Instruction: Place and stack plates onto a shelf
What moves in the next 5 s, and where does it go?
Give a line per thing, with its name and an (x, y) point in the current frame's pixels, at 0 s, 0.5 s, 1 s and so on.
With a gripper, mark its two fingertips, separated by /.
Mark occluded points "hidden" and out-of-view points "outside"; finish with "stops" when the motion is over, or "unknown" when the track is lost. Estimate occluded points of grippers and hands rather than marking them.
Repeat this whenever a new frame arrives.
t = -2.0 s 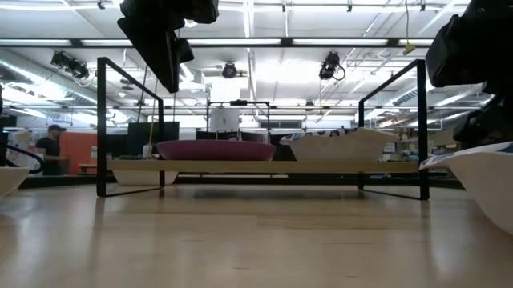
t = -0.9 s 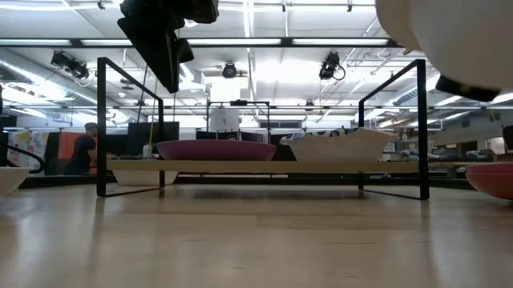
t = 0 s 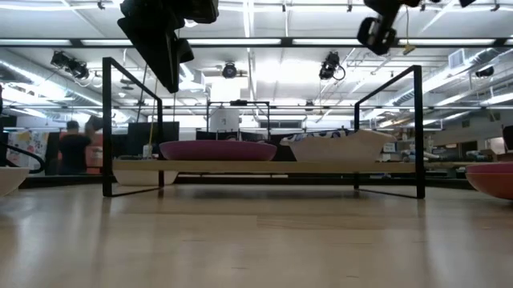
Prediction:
white bowl with blue pattern: hidden (335, 3) (329, 51) (323, 104) (327, 122) (327, 122) (329, 134) stops
robot's left gripper: (173, 92)/(168, 86) (173, 92)/(168, 86) (173, 92)/(168, 86) (173, 92)/(168, 86) (173, 92)/(168, 86) (173, 92)/(168, 86) (173, 92)/(168, 86) (173, 92)/(168, 86) (173, 92)/(168, 86) (166, 87)/(159, 81) (121, 66)/(102, 58)
robot's right gripper: outside (318, 3)/(318, 3) (318, 51)/(318, 52) (325, 97)/(325, 98) (327, 115)/(327, 115) stops

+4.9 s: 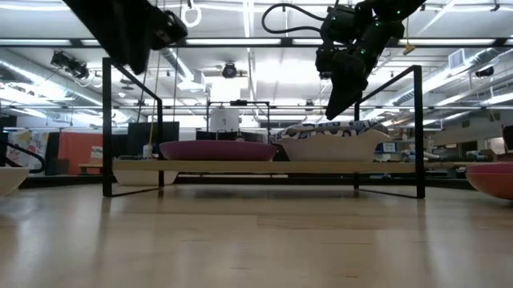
beige plate: (5, 181) (5, 181) (5, 181) (3, 181) (1, 180) (26, 112) (50, 43) (124, 9) (224, 30) (233, 71) (219, 99)
robot's left gripper: (138, 73)/(122, 66) (70, 70)/(42, 60) (44, 141)/(13, 137) (32, 179)/(0, 178) (22, 179)/(9, 179) (27, 168)/(24, 168) (99, 69)/(96, 68) (215, 12)/(214, 10) (238, 48)/(237, 47) (231, 71)/(231, 71) (216, 94)/(216, 94)
robot's right gripper: (328, 115)/(329, 119) (328, 115)/(329, 119) (327, 115)/(329, 119) (327, 115)/(329, 119) (327, 115)/(329, 119) (327, 115)/(329, 118) (327, 113)/(329, 117) (333, 65)/(334, 72) (348, 15)/(344, 28) outside/(354, 8) outside

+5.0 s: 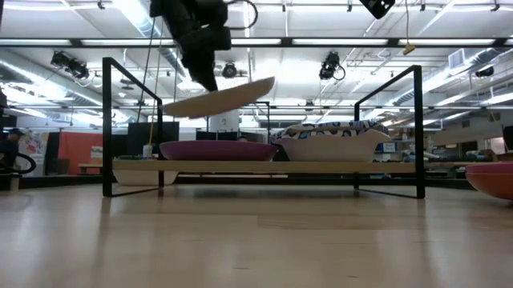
beige plate: (219, 99) (215, 119) (210, 125) (215, 126) (216, 135) (216, 143) stops
robot's left gripper: (216, 94)/(216, 94) (216, 111)/(216, 111) (209, 120)/(209, 120) (213, 118)/(213, 118) (212, 120)/(213, 119) (212, 120)/(213, 118) (215, 119)/(215, 116) (219, 115)/(218, 112) (221, 112)/(218, 108) stops
robot's right gripper: outside outside outside outside outside outside outside outside (456, 21)/(445, 36) (476, 79)/(467, 87) (508, 133)/(495, 137)

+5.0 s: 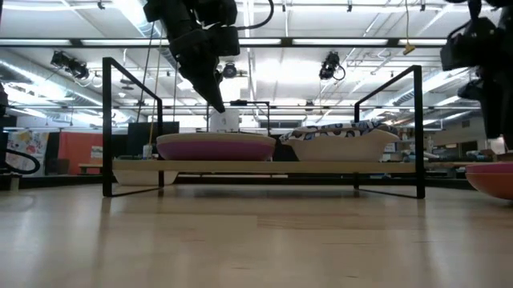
pink plate: (505, 174) (505, 174) (503, 166) (502, 170) (502, 174) (502, 174) (500, 175) (495, 175) (492, 174) stops
orange plate: (505, 184) (505, 184) (503, 178) (502, 182) (502, 184) (502, 184) (500, 184) (495, 186) (492, 187) stops
robot's left gripper: (222, 111)/(220, 107) (227, 108)/(225, 104) (228, 108)/(226, 104) (228, 108)/(226, 104) (228, 108)/(226, 104) (228, 108)/(226, 104) (228, 108)/(226, 104) (228, 108)/(226, 104) (231, 105)/(229, 100) (243, 91)/(238, 85) (264, 57)/(257, 47)
robot's right gripper: (508, 133)/(495, 137) outside/(501, 166) outside/(503, 176) (494, 171)/(485, 171) (475, 165)/(465, 165) (468, 172)/(457, 170) (482, 187)/(469, 185) (483, 187)/(476, 186) (496, 185)/(491, 185) (491, 180)/(487, 181) (485, 175)/(483, 177)

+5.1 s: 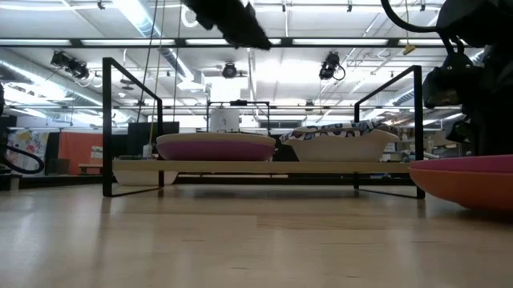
pink plate: (489, 174) (488, 174) (487, 173) (486, 173) (476, 148) (464, 105) (460, 84) (461, 85) (460, 73) (460, 67) (460, 66)
orange plate: (489, 189) (488, 189) (487, 189) (486, 189) (476, 167) (464, 125) (462, 105) (464, 104) (466, 91) (467, 81) (467, 78)
robot's left gripper: (268, 45)/(261, 35) outside (358, 53)/(352, 46) (378, 40)/(372, 34) (388, 23)/(379, 23) (382, 81)/(367, 87) (376, 91)/(359, 98) (369, 96)/(362, 99) (371, 88)/(366, 90) (371, 86)/(366, 88) (376, 76)/(369, 78)
robot's right gripper: (485, 175)/(483, 177) (484, 175)/(482, 176) (482, 174)/(480, 175) (480, 173)/(478, 174) (468, 165)/(468, 167) (465, 157)/(465, 160) (475, 151)/(475, 155) (474, 150)/(474, 154) (494, 143)/(496, 147) (504, 138)/(507, 142) (503, 137)/(507, 141)

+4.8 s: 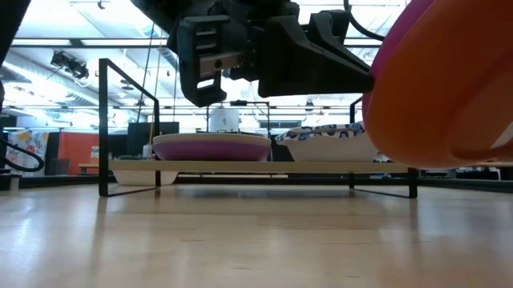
pink plate: (460, 66) (460, 66) (454, 67) (452, 70) (451, 71) (451, 72) (454, 68) (454, 67) (457, 58) (447, 45) (449, 55)
orange plate: (467, 78) (467, 78) (462, 79) (459, 82) (461, 108) (448, 190) (446, 191) (449, 196) stops
robot's left gripper: (373, 80)/(368, 82) (379, 74)/(367, 79) (378, 64)/(365, 68) (371, 60)/(369, 61) (373, 56)/(372, 56) (375, 54)/(374, 55) (377, 51)/(376, 51) (377, 51)/(376, 52) (377, 44)/(376, 44) (368, 21)/(367, 22) outside
robot's right gripper: (504, 137)/(507, 141) (503, 137)/(506, 141) (500, 137)/(504, 141) (499, 137)/(502, 142) (498, 136)/(504, 143) (493, 137)/(501, 147) (491, 135)/(503, 150) (496, 137)/(511, 160) outside outside (500, 79)/(508, 111)

